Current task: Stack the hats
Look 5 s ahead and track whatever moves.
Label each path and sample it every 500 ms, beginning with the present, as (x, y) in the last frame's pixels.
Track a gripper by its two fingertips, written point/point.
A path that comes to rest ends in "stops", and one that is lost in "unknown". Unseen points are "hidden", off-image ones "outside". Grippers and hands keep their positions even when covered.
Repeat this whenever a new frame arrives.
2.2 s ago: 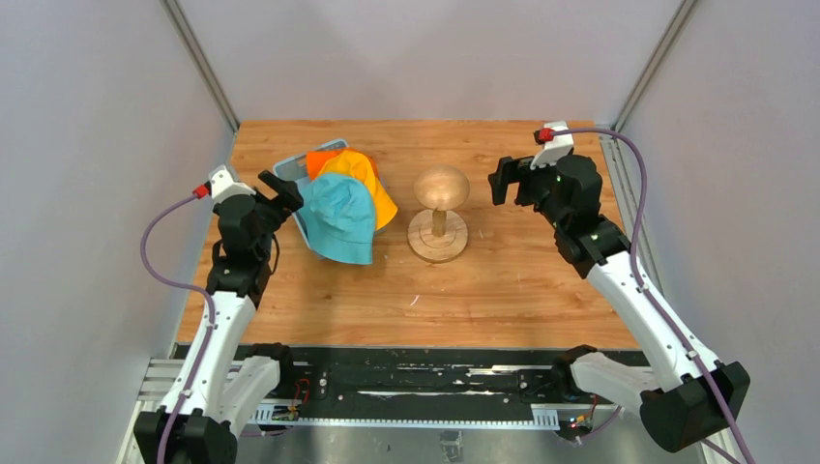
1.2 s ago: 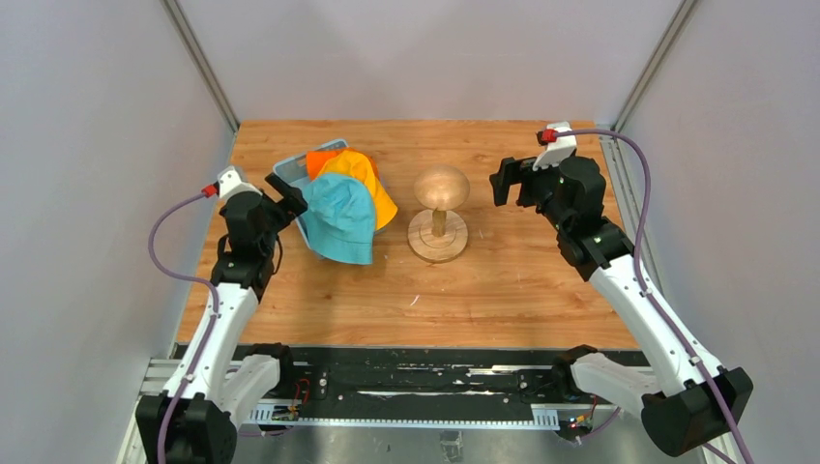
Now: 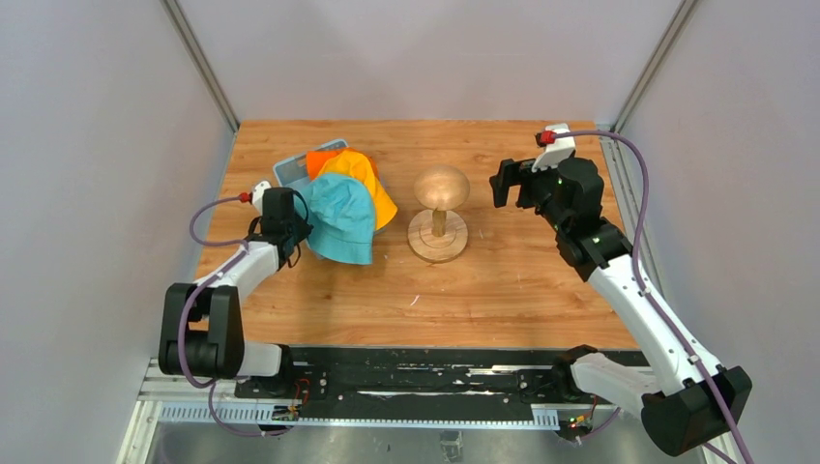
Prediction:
teal bucket hat: (337, 218) (331, 209) (315, 206) (300, 205) (302, 203) (302, 203) (302, 203) (302, 203) (309, 185) (346, 157) (405, 134)
yellow bucket hat: (355, 191) (339, 183) (313, 183) (290, 183) (290, 182) (290, 182) (290, 182) (290, 182) (288, 188) stops
orange bucket hat: (338, 176) (315, 172) (282, 178) (255, 183) stops
light blue plastic basket: (327, 194) (310, 194) (284, 201) (262, 207) stops
robot's left gripper: (300, 228)/(302, 226) (294, 226)/(294, 225) (270, 237)/(271, 236) (263, 243)/(263, 241) (258, 247)/(273, 220) (250, 231)/(267, 201) (290, 198)/(316, 185) (304, 188)/(308, 187) (293, 166)/(294, 166) (330, 141)/(331, 141) (390, 108)/(390, 109)

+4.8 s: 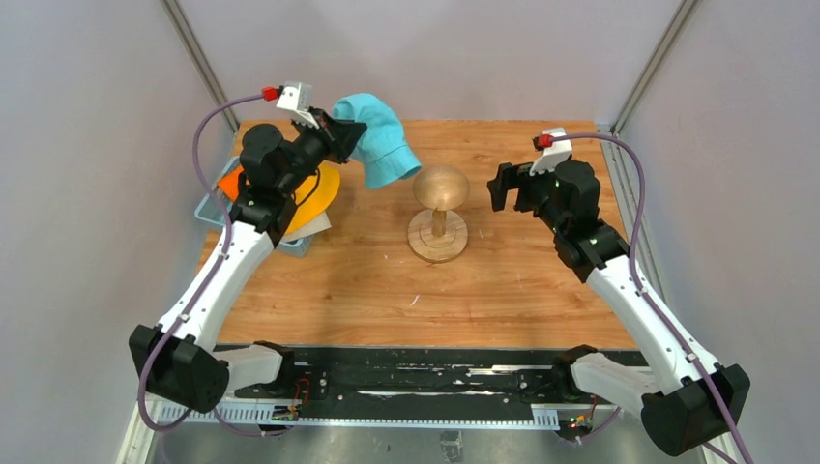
teal bucket hat: (377, 140) (440, 131) (452, 153) (441, 176) (438, 204) (439, 212) (447, 211) stops
robot's left gripper: (364, 123)/(365, 124) (429, 112)/(430, 112) (450, 133)/(451, 133) (435, 155)/(436, 155) (439, 191)/(440, 191) (422, 200)/(427, 203) (408, 209)/(418, 214) (320, 173)/(357, 166) (269, 168)/(294, 148) (263, 165)/(283, 144) (271, 156)/(280, 147)
robot's right gripper: (490, 182)/(530, 175) (503, 178)/(546, 173) (527, 176)/(570, 177) (522, 178)/(564, 178) (518, 179)/(559, 179) (514, 180)/(554, 180) (504, 183)/(542, 182) stops

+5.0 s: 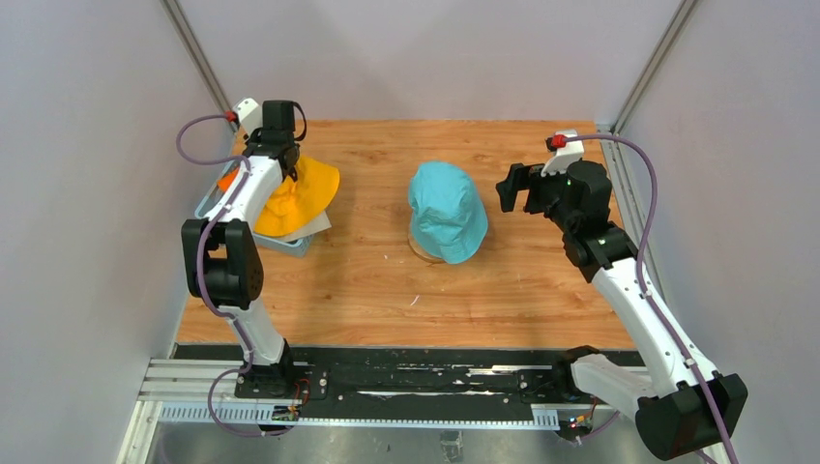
yellow bucket hat: (295, 194) (298, 169) (327, 140) (377, 144) (415, 160) (434, 174) (436, 180) (437, 186) (436, 191) (437, 195) (438, 199)
robot's left gripper: (273, 155)/(279, 149) (271, 134)/(271, 134) (294, 95)/(294, 95) (366, 94)/(366, 94) (406, 113)/(406, 113) (440, 138)/(440, 138) (449, 149)/(449, 149) (446, 162)/(446, 162) (428, 169)/(428, 169) (425, 184)/(425, 184) (439, 157)/(439, 157)

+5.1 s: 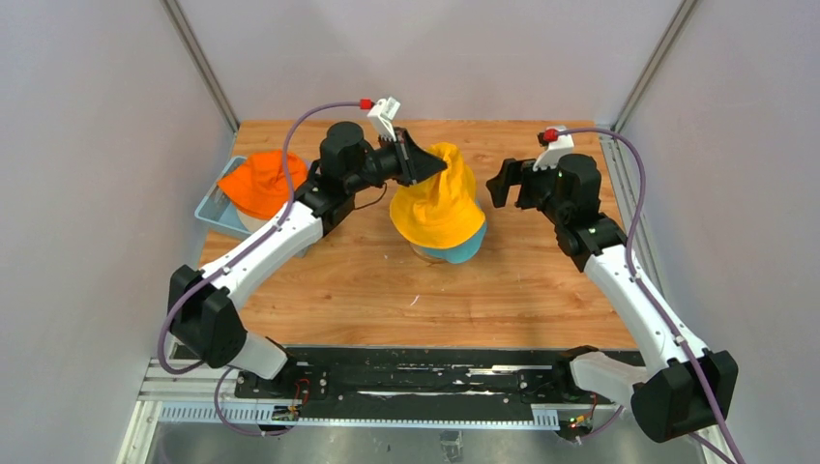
robot's left gripper: (446, 164)/(446, 164) (464, 178)/(464, 178) (462, 185)/(462, 185) (429, 176)/(441, 180) (390, 178)/(416, 183) (361, 191)/(388, 189) (363, 202)/(387, 198) (367, 204)/(389, 199) (371, 206)/(392, 201) stops
robot's right gripper: (488, 182)/(526, 177) (502, 176)/(540, 174) (502, 176)/(540, 174) (500, 177)/(538, 174) (490, 182)/(525, 179) (490, 181)/(518, 182) (487, 181)/(506, 186) (480, 182)/(487, 188) (479, 182)/(478, 188) (479, 185)/(478, 185) (483, 193)/(483, 193)

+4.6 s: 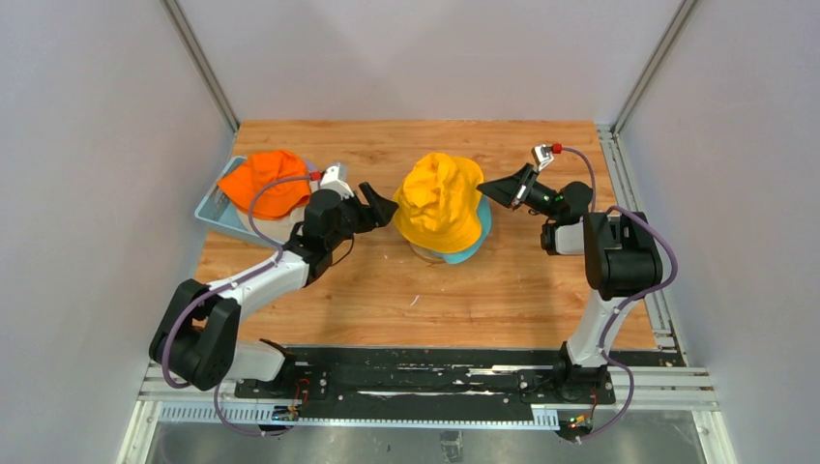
orange bucket hat: (266, 185) (266, 185) (266, 185) (266, 185) (266, 185) (266, 185) (266, 185) (268, 185) (290, 155) (345, 115) (411, 101)
robot's left gripper: (375, 208)/(396, 203) (376, 206)/(397, 201) (380, 206)/(400, 201) (358, 196)/(382, 189) (298, 186)/(329, 172) (257, 179)/(277, 159) (261, 185)/(278, 166) (264, 167)/(264, 167) (270, 125)/(270, 125) (322, 85)/(322, 85) (387, 62)/(387, 62)
robot's right gripper: (479, 185)/(478, 185) (485, 193)/(485, 194) (488, 206)/(488, 207) (494, 194)/(505, 199) (514, 185)/(533, 189) stops

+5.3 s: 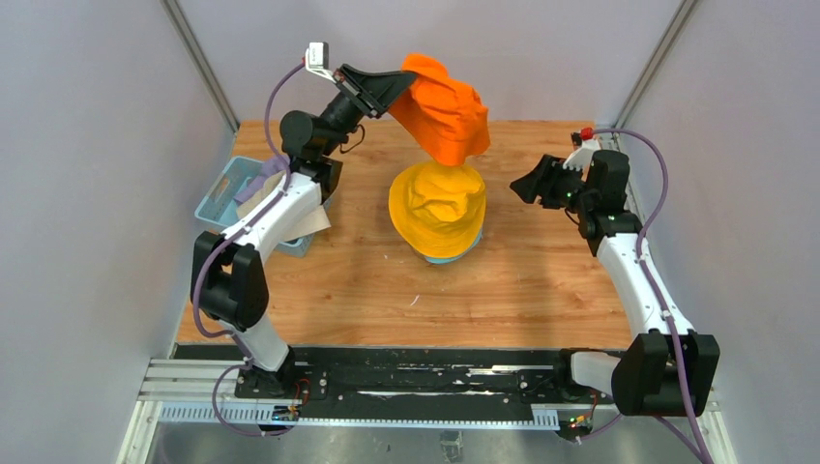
orange bucket hat: (442, 110) (448, 154) (454, 159) (460, 168) (455, 167) (458, 147) (462, 147) (454, 160) (448, 171) (447, 186) (447, 194)
robot's left gripper: (414, 72)/(414, 72) (429, 121)/(429, 121) (442, 134)/(442, 134) (442, 160)/(442, 160) (436, 149)/(436, 149) (448, 106)/(448, 106) (455, 109)/(455, 109) (444, 126)/(444, 126) (435, 151)/(435, 151) (434, 159)/(434, 159) (419, 188)/(426, 183)

